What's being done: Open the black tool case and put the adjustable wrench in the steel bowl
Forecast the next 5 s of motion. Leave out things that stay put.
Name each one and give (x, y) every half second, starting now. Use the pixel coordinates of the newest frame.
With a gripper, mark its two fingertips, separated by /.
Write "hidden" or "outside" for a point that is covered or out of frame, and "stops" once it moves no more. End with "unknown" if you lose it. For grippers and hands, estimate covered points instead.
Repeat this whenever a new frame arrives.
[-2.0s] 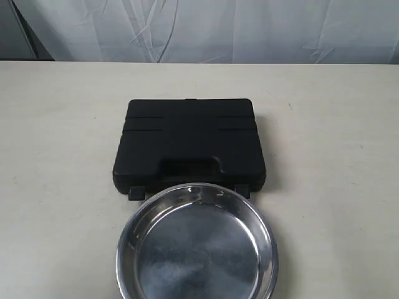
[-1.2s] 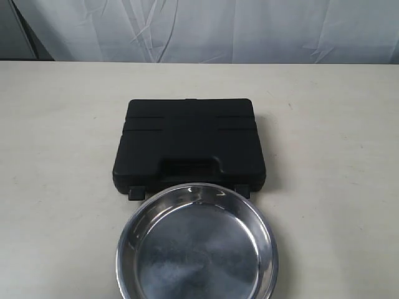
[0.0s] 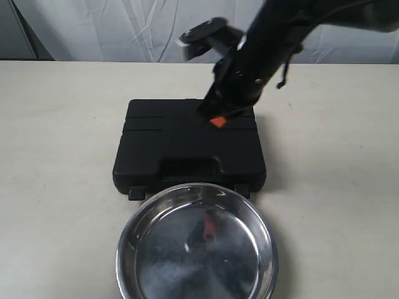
black tool case: (190, 147) (190, 147) (190, 147) (189, 147) (189, 147) (189, 146) (191, 144) (192, 143) (197, 135) (201, 126) (206, 118)
robot's right gripper: (213, 122)/(213, 122) (175, 173)/(175, 173) (165, 184)/(178, 167) (169, 194)/(181, 178) (172, 190)/(181, 179) (168, 184)/(179, 170) (184, 188)/(190, 172) (189, 183)/(192, 172) (184, 163)/(188, 151) (186, 123)/(190, 111) (198, 69)/(201, 59)

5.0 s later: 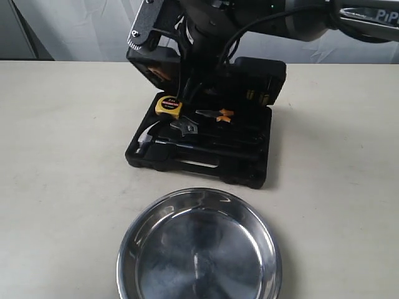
black tool case: (206, 118) (222, 111) (237, 103) (238, 116) stops
adjustable wrench with black handle: (216, 132) (226, 132) (236, 131) stops
robot's right gripper: (198, 69)/(201, 59) (226, 32)/(229, 24) (268, 4)/(268, 4) (278, 6)/(278, 6) (204, 90)/(204, 90) (252, 139)/(252, 139) (220, 82)/(220, 82) (220, 134)/(230, 125) (226, 134)/(235, 123) (226, 140)/(237, 129) (227, 137)/(234, 130)

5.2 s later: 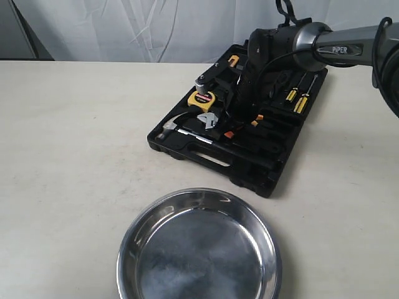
adjustable wrench with black handle: (238, 133) (240, 133) (239, 126) (229, 157) (217, 254) (213, 257) (208, 260) (205, 263) stops
robot's right gripper: (227, 136)/(235, 128) (228, 137)/(236, 130) (227, 122)/(234, 116) (209, 147)/(218, 141) (188, 255)/(198, 242) (185, 260)/(199, 240) (215, 232)/(215, 232) (298, 275)/(298, 275) (320, 194)/(320, 194) outside outside

